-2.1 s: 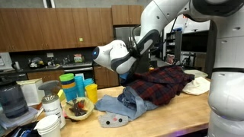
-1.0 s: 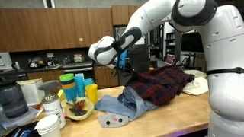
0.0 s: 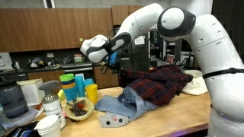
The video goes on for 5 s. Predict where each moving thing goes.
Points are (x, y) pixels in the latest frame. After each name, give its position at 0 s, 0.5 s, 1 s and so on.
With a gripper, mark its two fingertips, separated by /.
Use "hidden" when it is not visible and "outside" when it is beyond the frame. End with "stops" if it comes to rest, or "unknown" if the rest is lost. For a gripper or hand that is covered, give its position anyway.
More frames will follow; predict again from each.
gripper: (124, 72)/(124, 72) (120, 70)/(120, 71) (115, 67)/(115, 68) (115, 64)/(114, 65) (116, 61)/(116, 64) (116, 56)/(114, 64) (125, 56)/(119, 64) (134, 65)/(127, 71) (147, 67)/(138, 72) (157, 68)/(149, 73) (159, 66)/(151, 72)

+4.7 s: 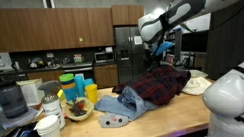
gripper: (159, 67)/(150, 73) (159, 66)/(151, 72) (150, 66)/(139, 68) (145, 65)/(133, 67) (136, 70)/(124, 73) (141, 77)/(128, 81) (150, 80)/(136, 85) (144, 77)/(132, 84) (138, 80)/(126, 86) (138, 82)/(126, 88) (141, 83)/(129, 89)

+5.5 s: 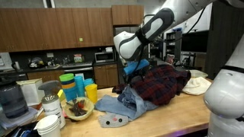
red plaid shirt: (157, 84) (157, 84) (157, 83) (156, 81) (151, 76) (148, 76) (147, 82) (148, 86) stops
gripper: (142, 82)/(131, 87) (144, 84)/(136, 88) (139, 82)/(138, 83) (134, 65)/(134, 66) (129, 49)/(128, 49) (124, 50)/(124, 50) (117, 53)/(116, 54) (119, 52)/(113, 56) (124, 59)/(111, 61) (132, 72)/(118, 70) (138, 85)/(124, 80)

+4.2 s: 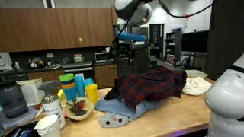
gripper: (127, 64)/(113, 64) (135, 78)/(121, 75) (140, 88)/(126, 82) (144, 92)/(132, 84) (144, 87)/(134, 80) (144, 86)/(135, 78) (148, 92)/(138, 85) (152, 96)/(140, 90) (151, 100)/(139, 93) (147, 102)/(137, 95) (142, 100)/(138, 96)

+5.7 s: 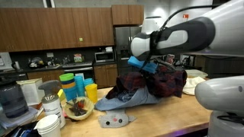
red plaid shirt: (150, 83) (151, 83) (151, 84) (151, 89) (151, 91) (151, 91) (151, 91) (151, 91) (151, 90) (151, 88) (148, 83)
blue denim garment: (128, 100) (129, 99) (129, 99) (129, 111) (129, 115) (129, 115) (129, 115) (129, 114) stops
grey knitted cat scarf: (115, 119) (113, 123) (112, 126) (110, 129) stops
gripper: (145, 83)/(144, 83) (142, 69)/(141, 69) (134, 72)/(133, 71) (131, 69)/(126, 69) (134, 66)/(121, 66) (139, 75)/(124, 72) (147, 92)/(132, 88) (148, 100)/(136, 96) (142, 98)/(140, 97) (139, 91)/(139, 90) (137, 67)/(136, 67)

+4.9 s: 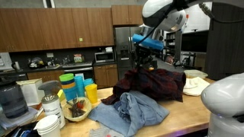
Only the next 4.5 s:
red plaid shirt: (149, 85) (145, 80) (144, 77) (143, 75) (142, 74) (142, 73) (141, 71) (141, 70) (143, 80) (146, 94)
gripper: (137, 73)/(137, 73) (135, 58)/(135, 58) (135, 56)/(134, 56) (132, 51)/(131, 51) (131, 49)/(130, 49) (132, 46)/(132, 46) (135, 39)/(135, 39) (137, 37)/(136, 36) (134, 45)/(132, 44) (133, 58)/(123, 55)

